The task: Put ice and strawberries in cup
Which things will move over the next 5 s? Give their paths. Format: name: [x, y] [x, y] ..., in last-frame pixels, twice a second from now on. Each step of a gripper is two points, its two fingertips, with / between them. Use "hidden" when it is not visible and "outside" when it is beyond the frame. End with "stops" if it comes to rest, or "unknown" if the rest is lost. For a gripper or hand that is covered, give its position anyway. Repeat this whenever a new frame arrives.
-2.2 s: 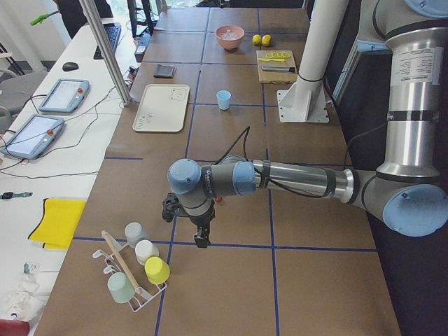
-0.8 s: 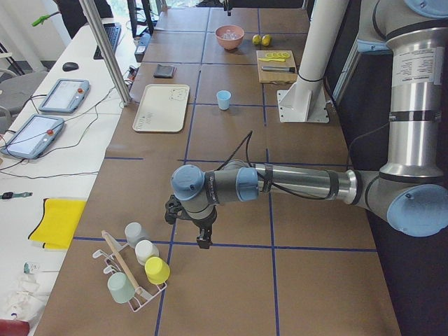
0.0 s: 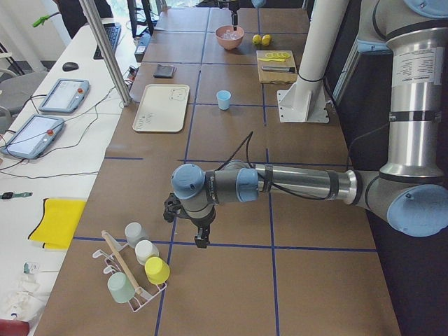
clear ice cube: [232, 37] [232, 37] [232, 37] [232, 37] [232, 37] [232, 37] [232, 37] [232, 35] [227, 36] [220, 38] [220, 61]
left gripper: [202, 248]/[202, 243] [203, 247]/[203, 242] [203, 247]/[204, 242] [204, 246]/[205, 242] [204, 246]/[205, 241] [204, 246]/[205, 241] [204, 246]/[204, 241] [204, 245]/[204, 240] [205, 242]/[206, 238] [206, 240]/[207, 235] [206, 238]/[207, 233]
right gripper: [235, 30]/[236, 28] [234, 33]/[235, 31] [233, 36]/[234, 34] [232, 38]/[233, 36] [232, 38]/[232, 36] [232, 38]/[232, 36] [232, 38]/[232, 36] [232, 36]/[233, 34] [227, 36]/[227, 34] [220, 38]/[221, 37] [220, 61]/[221, 60]

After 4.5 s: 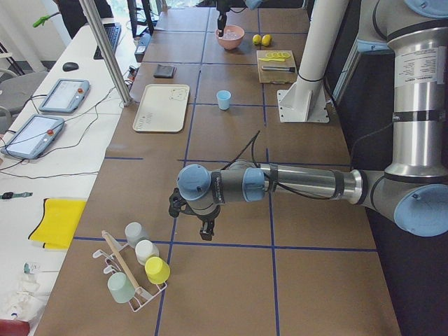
clear ice cube: [220, 36] [220, 60] [220, 83] [221, 94] [223, 92] hidden hidden hidden hidden hidden hidden
left gripper: [206, 240]/[207, 235] [206, 238]/[207, 234] [206, 237]/[207, 232] [206, 236]/[206, 231] [207, 237]/[207, 232] [208, 237]/[209, 233] [208, 235]/[209, 231] [208, 233]/[209, 228] [208, 231]/[208, 226] stops
right gripper: [220, 36]/[221, 35] [220, 60]/[221, 58] [220, 83]/[221, 81] [221, 94]/[222, 91] [223, 93]/[224, 91] [224, 89]/[225, 87] [225, 66]/[226, 64] [226, 43]/[227, 41] [227, 25]/[227, 23] [227, 27]/[227, 25] [227, 29]/[228, 27]

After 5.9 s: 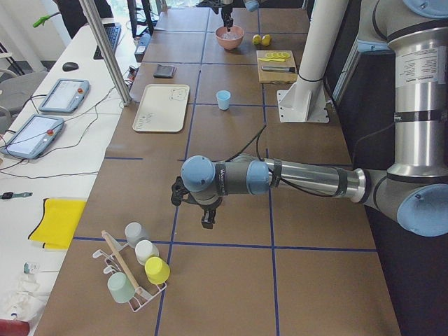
clear ice cube: [229, 33] [229, 33] [229, 33] [229, 32] [228, 30] [228, 35] [227, 52] [226, 68] [226, 82] [224, 88] hidden
right gripper: [229, 32]/[230, 29] [230, 33]/[230, 31] [229, 33]/[230, 32] [229, 33]/[229, 32] [228, 31]/[229, 29] [228, 35]/[228, 33] [227, 52]/[227, 50] [226, 68]/[227, 66] [226, 82]/[227, 80] [224, 88]/[225, 86] [222, 86]/[223, 84]

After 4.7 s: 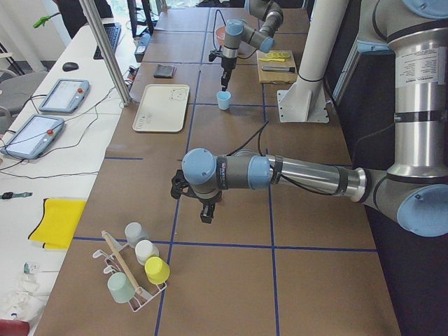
right gripper: [223, 91]/[224, 89] [221, 82]/[222, 79] [224, 63]/[224, 61] [226, 43]/[227, 41] [228, 31]/[228, 29] [227, 33]/[227, 31] [226, 35]/[226, 33] stops

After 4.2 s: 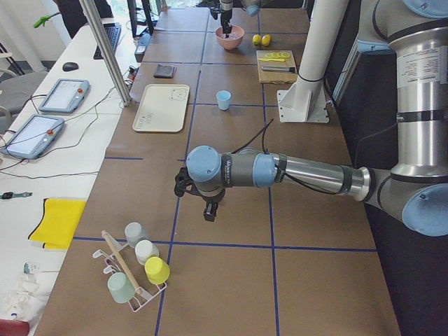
clear ice cube: [227, 37] [227, 37] [227, 37] [226, 37] [220, 39] [219, 50] [223, 69] [226, 88] hidden hidden hidden
right gripper: [227, 38]/[227, 36] [227, 38]/[228, 36] [227, 37]/[228, 36] [226, 37]/[227, 36] [220, 39]/[221, 37] [219, 50]/[220, 48] [223, 69]/[223, 67] [226, 88]/[227, 86] [226, 91]/[227, 88] [224, 88]/[225, 84] [223, 74]/[225, 71]

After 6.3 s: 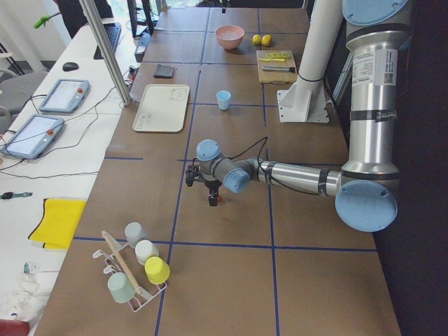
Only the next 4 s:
left gripper: [214, 206]/[214, 196] [214, 205]/[215, 196] [214, 205]/[215, 197] [215, 205]/[216, 199] [208, 173]/[210, 169] [211, 132]/[214, 130] [221, 94]/[224, 93] stops

